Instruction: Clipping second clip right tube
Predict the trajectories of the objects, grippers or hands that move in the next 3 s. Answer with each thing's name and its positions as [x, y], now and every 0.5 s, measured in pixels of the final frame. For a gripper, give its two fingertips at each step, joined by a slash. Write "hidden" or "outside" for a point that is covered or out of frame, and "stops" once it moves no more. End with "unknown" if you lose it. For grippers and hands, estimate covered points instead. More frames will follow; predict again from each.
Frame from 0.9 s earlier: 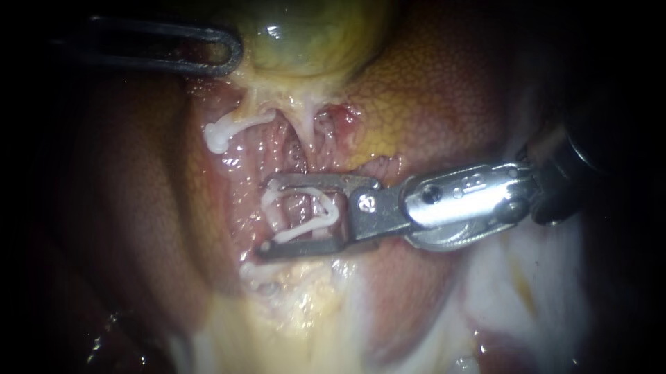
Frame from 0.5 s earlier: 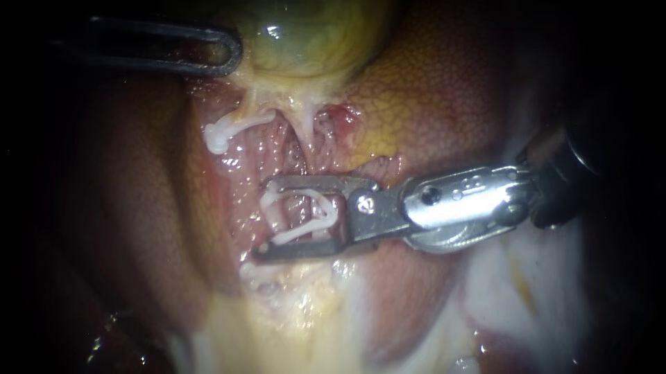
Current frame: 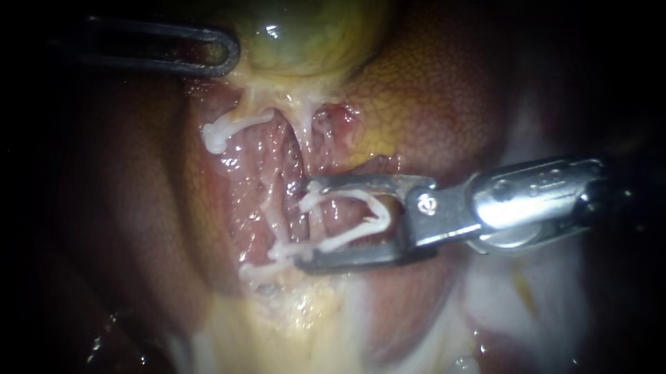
white surgical clip: [347, 221] [378, 213] [360, 214] [331, 214] [312, 230] [309, 236] [304, 232]
right gripper: [308, 186]/[297, 264] [341, 180]/[333, 248] [326, 186]/[319, 248] [295, 189]/[295, 247] [269, 210]/[281, 266] [262, 219]/[278, 272] [255, 230]/[264, 256]

